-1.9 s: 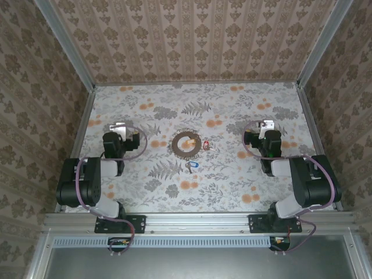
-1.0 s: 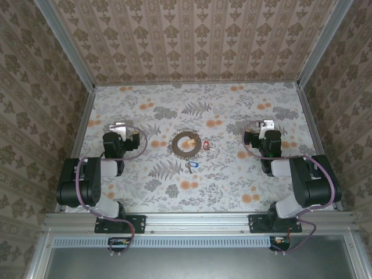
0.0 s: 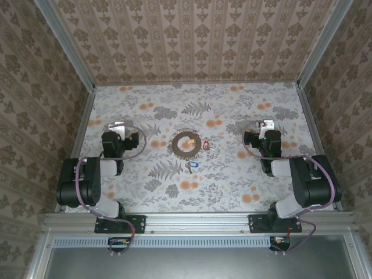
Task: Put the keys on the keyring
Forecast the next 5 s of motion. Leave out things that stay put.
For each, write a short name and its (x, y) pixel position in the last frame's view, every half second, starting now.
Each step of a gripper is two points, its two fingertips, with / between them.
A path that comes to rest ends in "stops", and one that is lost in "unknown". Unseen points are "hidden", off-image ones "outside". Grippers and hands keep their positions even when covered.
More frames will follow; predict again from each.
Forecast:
robot's left gripper: (114, 132)/(133, 132) (112, 127)/(132, 127) (129, 123)/(149, 123) (152, 139)/(166, 139) (168, 144)/(178, 146) (183, 151)/(191, 154) (179, 154)/(184, 156) (181, 155)/(185, 156) (184, 157)/(186, 158) (183, 157)/(183, 157) (178, 150)/(178, 151)
robot's right gripper: (248, 130)/(268, 130) (252, 124)/(274, 126) (224, 125)/(244, 123) (203, 148)/(219, 142) (204, 151)/(218, 144) (215, 152)/(228, 149) (217, 150)/(230, 148) (217, 150)/(230, 148) (217, 150)/(230, 148) (217, 148)/(231, 146) (215, 148)/(228, 145)

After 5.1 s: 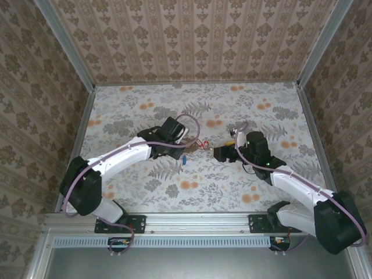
metal keyring disc with tagged keys: (184, 145) (183, 161) (189, 156) (191, 163) (188, 166) (189, 163) (189, 164) (189, 165) (190, 166) (193, 166) (195, 167)
robot's left gripper: (178, 149)/(179, 149) (181, 145)/(182, 146) (186, 150)/(186, 151) (188, 153)/(188, 154) (188, 155)/(188, 155) (188, 155)/(188, 156) (188, 156)/(188, 156) (188, 156)/(188, 157) (188, 157)/(188, 157) (188, 156)/(189, 159) (185, 155)/(187, 163)
robot's right gripper: (213, 149)/(224, 145) (203, 156)/(209, 148) (200, 157)/(202, 153) (191, 164)/(192, 159) (191, 163)/(191, 158) (190, 163)/(191, 157) (195, 160)/(196, 152) (192, 162)/(193, 154) (189, 161)/(189, 160) (190, 161)/(190, 160) (195, 158)/(195, 157)

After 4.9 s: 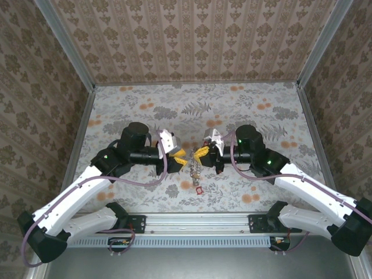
metal keyring disc with tagged keys: (195, 166) (195, 169) (193, 170) (192, 169) (190, 165) (188, 162) (188, 162) (188, 162) (186, 160) (187, 163) (189, 169)
robot's left gripper: (185, 155)/(187, 163) (186, 153)/(188, 163) (190, 152)/(192, 161) (193, 157)/(194, 159) (191, 154)/(191, 155) (185, 155)/(185, 156) (185, 151)/(186, 152) (185, 151)/(185, 151) (185, 152)/(185, 152) (186, 153)/(186, 154) (182, 144)/(184, 152)
robot's right gripper: (194, 157)/(194, 156) (195, 160)/(195, 160) (195, 162)/(195, 162) (195, 161)/(195, 161) (195, 164)/(200, 150) (212, 137)/(224, 131) (200, 153)/(203, 144) (196, 155)/(196, 147) (190, 157)/(190, 151) (188, 153)/(188, 153) (189, 153)/(189, 152)

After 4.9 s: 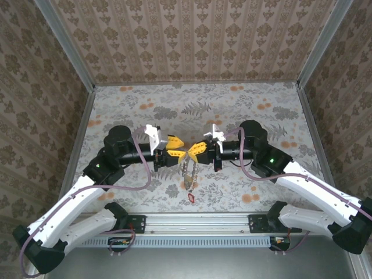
metal keyring disc with tagged keys: (189, 169) (189, 169) (189, 166) (189, 166) (187, 167) (186, 170) (184, 171) (180, 164) (177, 159) stops
robot's left gripper: (183, 144)/(185, 153) (182, 148)/(184, 156) (183, 153)/(185, 161) (187, 159)/(187, 159) (187, 158)/(187, 159) (184, 158)/(184, 158) (182, 157)/(183, 157) (175, 151)/(175, 151) stops
robot's right gripper: (188, 154)/(189, 153) (188, 156)/(188, 156) (188, 157)/(188, 157) (188, 158)/(188, 158) (193, 163)/(197, 146) (206, 136)/(219, 127) (205, 140)/(218, 133) (202, 142)/(213, 138) (205, 148)/(210, 146) stops

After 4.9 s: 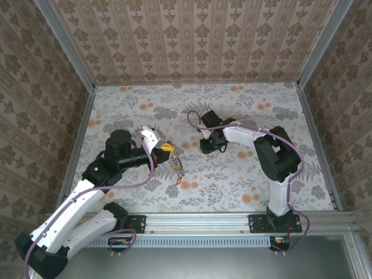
metal keyring disc with tagged keys: (176, 160) (176, 160) (177, 160) (178, 160) (176, 164) (181, 170) stops
key with red tag: hidden hidden hidden (208, 152) (199, 156) (192, 162) (188, 164) stops
robot's left gripper: (173, 149)/(174, 149) (174, 149)/(174, 150) (174, 149)/(174, 150) (173, 149)/(173, 150) (172, 152)/(172, 153) (177, 161)/(178, 162) stops
robot's right gripper: (204, 150)/(209, 148) (203, 150)/(208, 148) (204, 149)/(206, 148) (206, 145)/(206, 145) (198, 152)/(199, 152) (192, 160)/(192, 160) (187, 162)/(187, 161) stops

